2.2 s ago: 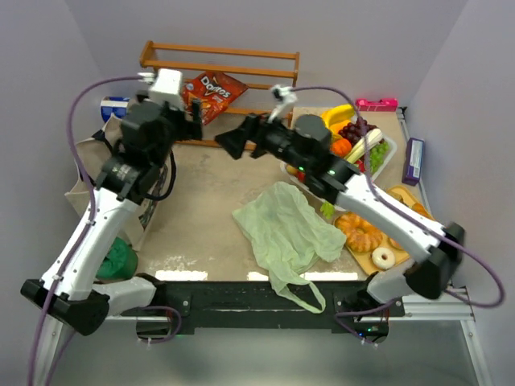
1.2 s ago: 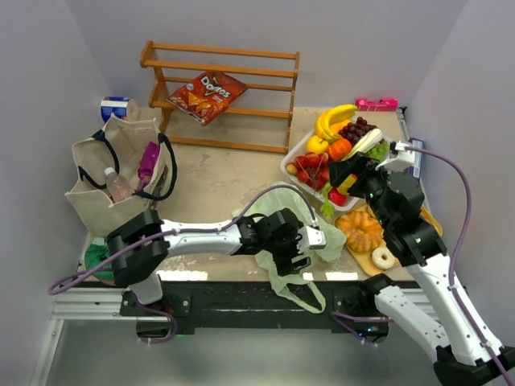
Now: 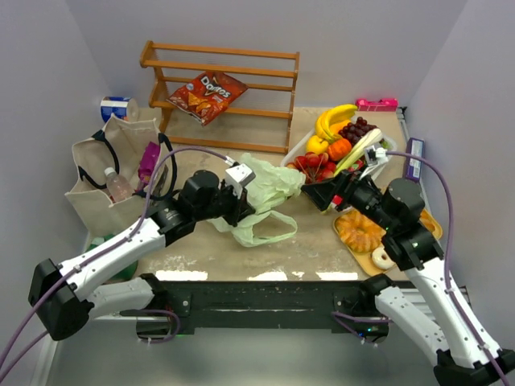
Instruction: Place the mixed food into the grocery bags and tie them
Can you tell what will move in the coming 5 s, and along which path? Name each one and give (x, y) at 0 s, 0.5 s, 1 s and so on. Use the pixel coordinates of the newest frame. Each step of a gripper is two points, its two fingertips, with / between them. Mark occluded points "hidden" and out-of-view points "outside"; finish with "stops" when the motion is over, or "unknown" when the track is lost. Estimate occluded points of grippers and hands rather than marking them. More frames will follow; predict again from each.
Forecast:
light green plastic bag: (256, 195) (250, 203) (248, 204) (246, 205) (242, 201) (233, 177) (229, 198) (235, 199) (235, 198) stops
robot's left gripper: (254, 209)/(254, 209) (246, 212)/(246, 212) (244, 214)/(244, 214) (245, 215)/(245, 215) (238, 209)/(238, 209) (220, 198)/(220, 198) (210, 204)/(210, 204) (219, 208)/(219, 208) (222, 208)/(222, 208) (220, 207)/(220, 207) (208, 201)/(208, 201)
robot's right gripper: (303, 186)/(321, 180) (288, 201)/(302, 193) (274, 198)/(290, 190) (268, 192)/(279, 186) (277, 184)/(278, 184) (280, 193)/(281, 192) (308, 187)/(319, 183) (267, 222)/(287, 218) (250, 219)/(267, 219) (250, 220)/(253, 220) (287, 211)/(289, 211)

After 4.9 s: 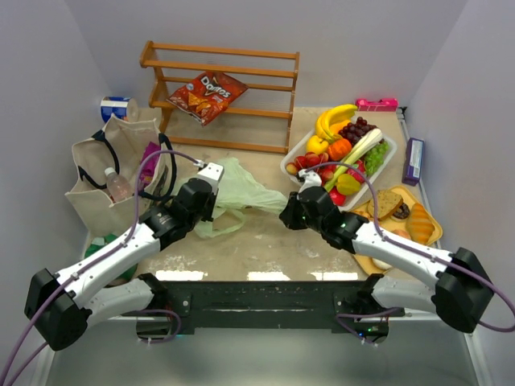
light green plastic bag: (233, 195) (236, 194) (248, 199) (252, 203) (251, 205) (247, 208) (245, 214) (249, 217) (254, 219) (263, 197) (252, 190)
robot's left gripper: (208, 201)/(208, 201) (216, 201)/(216, 201) (237, 208)/(237, 208) (241, 212)/(241, 212) (242, 212)/(242, 212) (249, 219)/(249, 219) (246, 213)/(257, 222) (259, 200)/(273, 211) (264, 208)/(264, 208) (210, 173)/(210, 173) (189, 170)/(189, 170)
robot's right gripper: (281, 215)/(282, 215) (292, 204)/(311, 201) (270, 209)/(284, 211) (260, 206)/(267, 210) (262, 208)/(270, 216) (260, 206)/(268, 215) (265, 210)/(265, 210) (271, 209)/(271, 209) (278, 207)/(278, 207) (311, 205)/(311, 205) (313, 192)/(313, 192)

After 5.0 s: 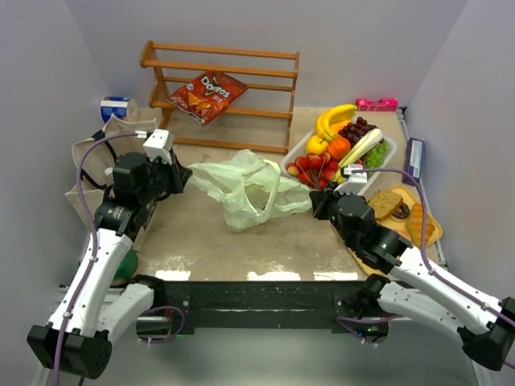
light green plastic bag: (251, 189) (241, 208) (242, 216) (248, 219) (240, 201) (240, 201) (241, 190) (246, 191) (251, 192) (255, 192) (256, 194)
robot's left gripper: (189, 170)/(191, 171) (209, 162)/(224, 173) (247, 184)/(259, 205) (240, 190)/(240, 190) (237, 174)/(237, 174) (235, 177)/(235, 177) (235, 180)/(235, 180) (235, 181)/(235, 181) (220, 171)/(234, 183) (224, 164)/(238, 190) (251, 187)/(259, 213)
robot's right gripper: (312, 192)/(312, 192) (276, 199)/(276, 198) (273, 190)/(273, 190) (268, 188)/(277, 187) (265, 187)/(276, 177) (231, 214)/(240, 203) (246, 194)/(266, 187) (243, 201)/(254, 198) (253, 200)/(254, 200) (255, 190)/(255, 190) (248, 183)/(248, 183)

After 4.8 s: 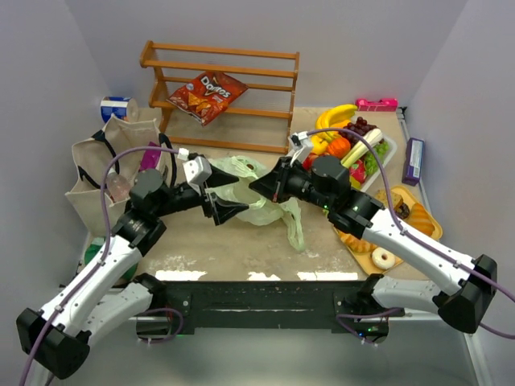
light green plastic bag: (257, 193) (254, 194) (261, 193) (254, 194) (253, 194) (253, 193) (251, 190) (246, 182) (244, 173) (244, 173) (244, 186)
bunch of red lychees: (313, 169) (313, 169) (313, 169) (313, 169) (312, 169) (311, 168) (295, 156) (263, 176) (255, 181) (261, 170) (255, 174)
robot's left gripper: (239, 179)/(248, 204) (261, 199)/(264, 209) (262, 182)/(262, 182) (254, 182)/(254, 182) (254, 182)/(254, 182) (253, 180)/(253, 180) (250, 178)/(250, 178) (243, 168)/(243, 168) (245, 174)/(245, 174) stops
robot's right gripper: (251, 184)/(251, 184) (247, 180)/(247, 180) (266, 162)/(292, 157) (306, 160)/(334, 159) (304, 182)/(326, 180) (314, 185)/(315, 185) (309, 161)/(309, 161) (279, 195)/(280, 194) (270, 193)/(271, 193) (278, 180)/(279, 180) (272, 183)/(272, 182)

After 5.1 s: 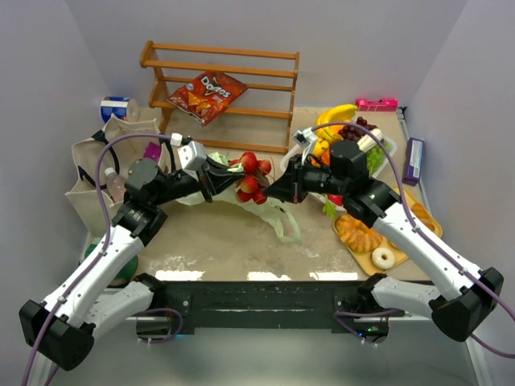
light green plastic bag: (245, 190) (239, 193) (250, 181) (260, 178) (250, 179) (262, 184) (265, 198) (261, 200) (257, 205) (256, 209) (256, 210)
bunch of red lychees: (251, 178) (244, 190) (259, 177) (262, 174) (263, 175) (282, 181) (275, 201) (271, 204) (267, 210) stops
robot's left gripper: (245, 173)/(245, 173) (252, 185)/(252, 185) (249, 193)/(249, 193) (257, 196)/(257, 196) (273, 187)/(273, 187) (247, 175)/(247, 175) (249, 183)/(249, 183) (235, 170)/(235, 170) (222, 177)/(222, 177) (228, 183)/(228, 183) (229, 184)/(229, 184)
robot's right gripper: (265, 191)/(265, 190) (252, 201)/(253, 201) (269, 182)/(269, 182) (273, 182)/(274, 182) (251, 190)/(251, 190) (289, 190)/(290, 190) (279, 188)/(295, 186) (276, 166)/(305, 160) (308, 140)/(337, 140) (323, 143)/(351, 145) (327, 150)/(342, 151)

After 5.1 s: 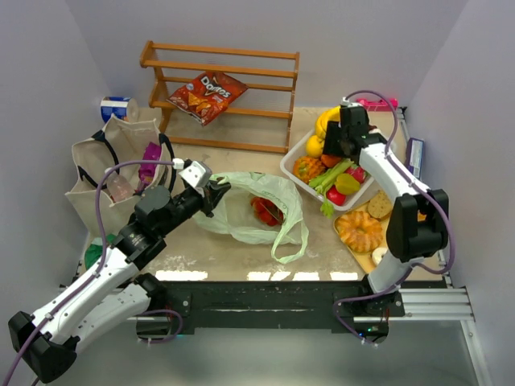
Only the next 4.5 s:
small orange pumpkin: (332, 157) (281, 169) (252, 206) (246, 207) (245, 219) stops
celery stalk: (347, 166) (347, 166) (347, 166) (347, 166) (347, 166) (347, 166) (347, 166) (343, 167) (343, 164) (341, 154)
robot's right gripper: (327, 149)/(343, 151) (287, 156)/(302, 150) (250, 206)/(262, 198) (237, 198)/(258, 189) (294, 166)/(322, 164) (337, 164)/(364, 173) (340, 153)/(362, 164) (347, 151)/(359, 157) (353, 141)/(361, 145) (346, 137)/(354, 139)

